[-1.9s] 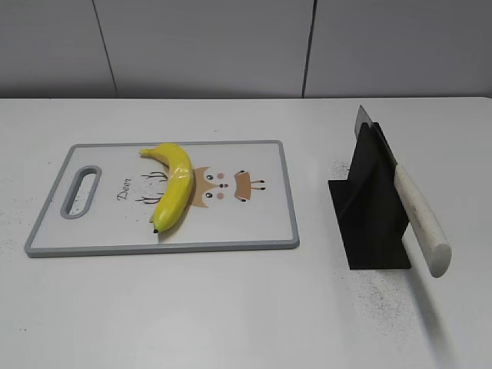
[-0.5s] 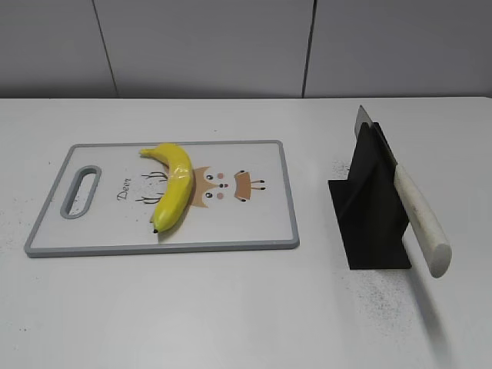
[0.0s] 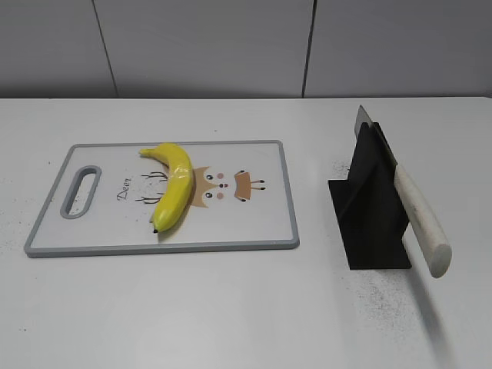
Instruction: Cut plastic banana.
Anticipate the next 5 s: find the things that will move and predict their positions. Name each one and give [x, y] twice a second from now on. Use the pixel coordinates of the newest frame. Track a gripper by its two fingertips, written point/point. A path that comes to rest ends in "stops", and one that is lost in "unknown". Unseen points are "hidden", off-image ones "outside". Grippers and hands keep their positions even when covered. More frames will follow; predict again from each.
white-handled knife: [401, 186] [401, 186] [401, 186] [401, 186] [401, 186] [401, 186] [402, 187] [414, 179] [412, 128] [408, 72] [381, 41]
robot's right gripper: outside outside outside [468, 225]/outside [402, 198]/[453, 195] [394, 229]/[441, 228] [407, 232]/[422, 232] [414, 217]/[430, 217] [436, 172]/[454, 173] [435, 96]/[452, 95] [398, 66]/[410, 61]

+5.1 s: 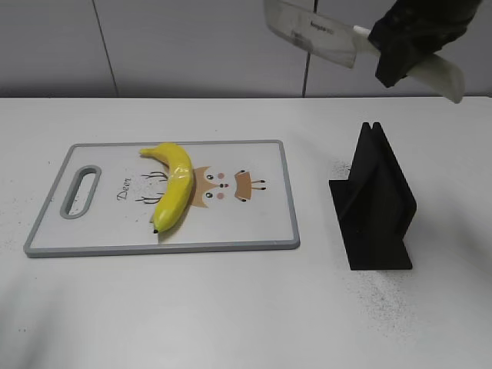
white-handled knife: [363, 48] [269, 64] [218, 95] [211, 99] [207, 110] [210, 130] [213, 150] [214, 154] [210, 130] [206, 110] [204, 109]
robot's left gripper: outside outside [111, 57]/[109, 97] [136, 91]/[134, 121] [141, 108]/[140, 114] [141, 112]/[141, 112] [164, 174]/[164, 174] [165, 175]/[165, 175] [153, 132]/[153, 132] [160, 121]/[161, 141] [155, 60]/[165, 101]
robot's right gripper: [385, 77]/[395, 71] [320, 85]/[323, 77] [282, 105]/[281, 97] [267, 116]/[265, 107] [262, 109]/[260, 100] [261, 112]/[259, 103] [264, 164]/[262, 157] [264, 167]/[263, 160] [259, 119]/[257, 111] stops

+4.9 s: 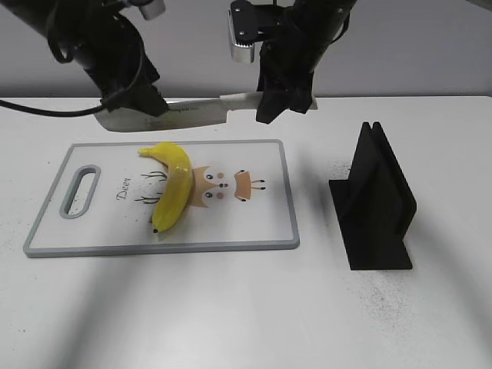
white-handled knife: [202, 112] [224, 87] [277, 35] [330, 24] [391, 69] [435, 110] [433, 131] [416, 153] [404, 168] [400, 178] [398, 178]
robot's left gripper: [160, 73]/[167, 114] [86, 6]/[120, 42] outside/[23, 67] outside outside outside outside stops
robot's right gripper: [260, 118]/[259, 110] [272, 104]/[274, 97] [295, 55]/[304, 50] [326, 46]/[338, 44] [390, 97]/[405, 96] [444, 139]/[462, 139] [431, 158]/[448, 158] [413, 176]/[428, 176] [402, 195]/[416, 194] [400, 202]/[416, 201] [396, 176]/[462, 174]

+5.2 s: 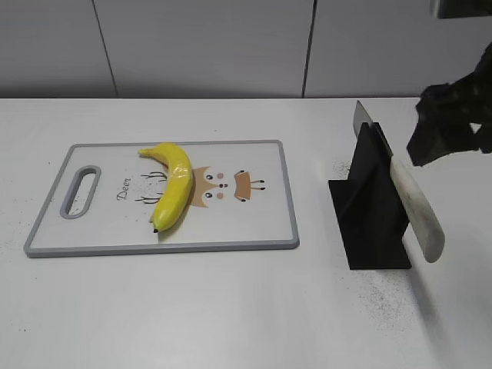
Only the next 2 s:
robot's right gripper: [418, 152]/[483, 143] outside outside outside outside

